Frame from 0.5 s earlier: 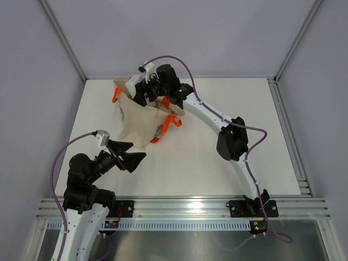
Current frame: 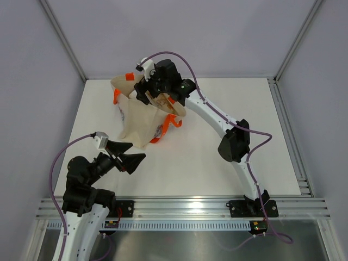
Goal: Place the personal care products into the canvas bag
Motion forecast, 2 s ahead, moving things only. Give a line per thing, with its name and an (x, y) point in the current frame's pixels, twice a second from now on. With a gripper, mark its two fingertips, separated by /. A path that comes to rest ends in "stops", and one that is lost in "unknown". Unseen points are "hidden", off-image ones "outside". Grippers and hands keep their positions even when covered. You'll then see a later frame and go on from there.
white bottle: (139, 98) (147, 101) stops
robot's left gripper: (133, 144)/(145, 153) (132, 144)/(144, 153) (127, 136)/(142, 140) (122, 132)/(139, 133) (120, 133)/(136, 133)
robot's right gripper: (137, 98)/(148, 85) (157, 91)/(169, 79) (230, 101)/(250, 97) (252, 122)/(276, 125) (252, 126)/(274, 128)

